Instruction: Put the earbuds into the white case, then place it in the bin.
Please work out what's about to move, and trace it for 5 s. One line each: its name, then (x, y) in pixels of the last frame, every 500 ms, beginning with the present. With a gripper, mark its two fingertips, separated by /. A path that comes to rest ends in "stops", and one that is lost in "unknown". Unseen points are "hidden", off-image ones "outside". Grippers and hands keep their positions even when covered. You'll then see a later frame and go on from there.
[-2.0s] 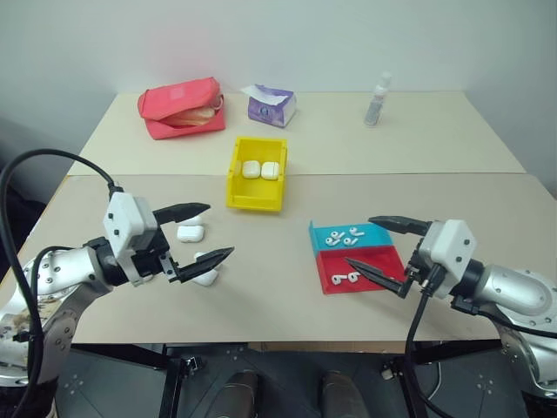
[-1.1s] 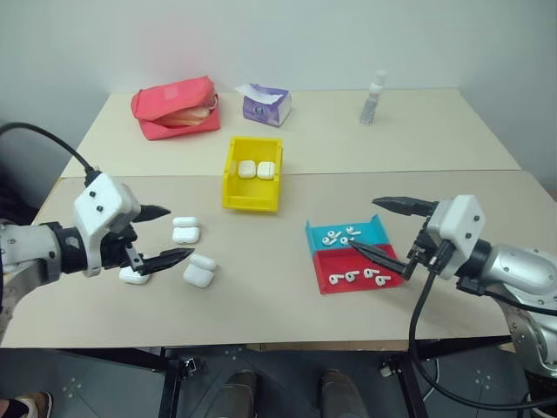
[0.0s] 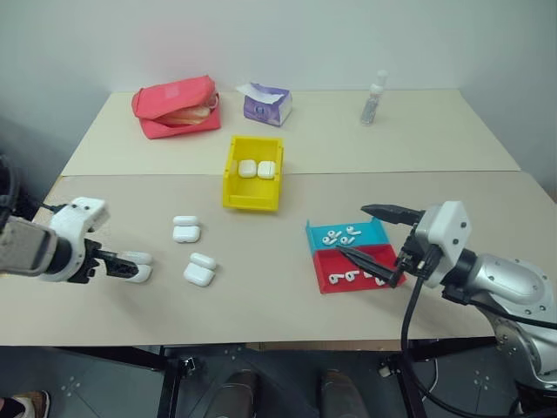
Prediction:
white earbud case: (137, 267) (137, 267) (135, 233) (133, 190) (169, 156) (234, 164) (298, 172) (296, 181) (296, 182) (292, 183) (288, 184)
white earbud: (371, 273) (371, 273) hidden hidden hidden hidden (371, 273) (371, 273) (371, 273) (367, 250) (363, 222)
left gripper: (111, 248)/(138, 271) (124, 259)/(148, 277) (127, 230)/(153, 244) (125, 192)/(155, 201) (163, 162)/(192, 170) (228, 165)/(254, 187) (294, 168)/(316, 204) (292, 175)/(314, 210) (292, 176)/(315, 212) (288, 177)/(311, 214) (285, 178)/(306, 216)
right gripper: (360, 208)/(336, 246) (359, 212)/(337, 252) (357, 213)/(337, 255) (355, 212)/(336, 254) (356, 213)/(337, 254) (365, 226)/(353, 264) (374, 240)/(369, 273) (370, 258)/(366, 278) (370, 265)/(367, 279) (366, 244)/(362, 256) (362, 217)/(356, 228)

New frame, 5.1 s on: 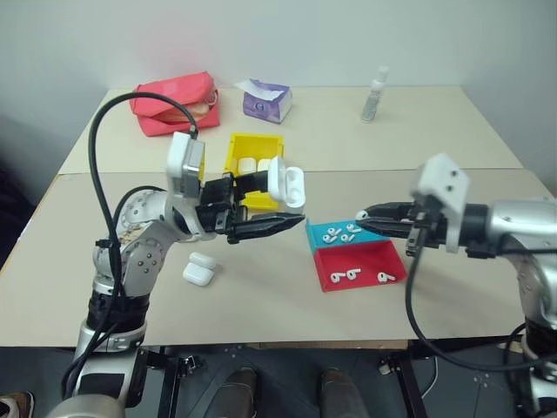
white earbud case: (287, 184) (295, 183) (301, 186) (303, 186) (303, 187) (304, 187) (295, 181) (284, 180) (279, 185) (278, 186) (283, 183)
white earbud: (362, 216) (336, 167) (319, 154) (315, 162) (313, 169) (311, 175) (301, 171) (289, 170) (282, 174) (281, 175) (287, 172)
white earbud: (353, 231) (351, 227) (351, 227) (351, 227) (351, 227) (351, 227) (348, 227) (346, 226) (345, 226) (345, 226) (347, 209)
left gripper: (284, 179)/(305, 217) (292, 177)/(312, 217) (298, 179)/(318, 220) (300, 179)/(320, 220) (301, 179)/(320, 220) (301, 179)/(320, 220) (292, 175)/(312, 212) (281, 175)/(303, 210) (275, 178)/(298, 213) (273, 179)/(298, 214) (278, 177)/(302, 211)
right gripper: (361, 212)/(355, 222) (336, 161)/(325, 174) (318, 148)/(307, 161) (317, 153)/(306, 169) (323, 151)/(308, 174) (329, 149)/(310, 180) (349, 167)/(337, 198) (351, 203)/(344, 222) (346, 216)/(343, 227) (343, 218)/(341, 228) (345, 202)/(342, 212)

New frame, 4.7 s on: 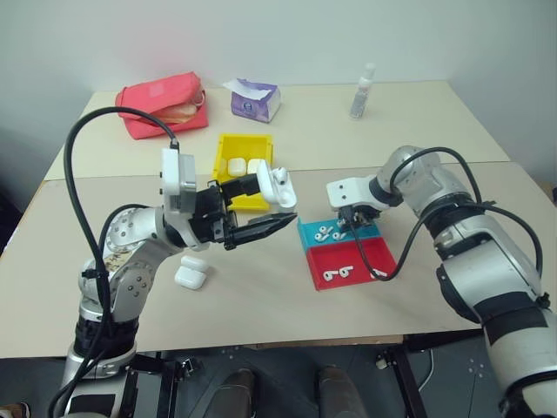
white earbud case: (278, 186) (286, 181) (294, 175) (303, 172) (305, 174) (305, 174) (304, 173) (306, 183) (315, 191) (313, 183) (278, 148)
white earbud: (281, 175) (290, 170) (300, 164) (309, 161) (311, 163) (311, 164) (309, 163) (311, 173) (319, 182) hidden hidden
white earbud: (345, 226) (348, 198) (352, 171) (349, 149) (323, 168) (314, 175) (312, 180) (314, 190) (321, 197) hidden hidden
left gripper: (273, 179)/(298, 214) (282, 175)/(305, 210) (290, 171)/(313, 205) (299, 168)/(322, 202) (302, 171)/(323, 204) (302, 172)/(323, 204) (300, 171)/(320, 204) (304, 177)/(320, 209) (313, 183)/(326, 214) (309, 175)/(325, 206) (269, 145)/(291, 161)
right gripper: (342, 219)/(340, 228) (348, 191)/(343, 202) (353, 162)/(346, 175) (351, 140)/(341, 154) (324, 158)/(315, 173) (316, 165)/(306, 180) (315, 165)/(303, 199) (314, 158)/(308, 173) (301, 161)/(299, 165) (309, 168)/(307, 172) (332, 171)/(329, 174)

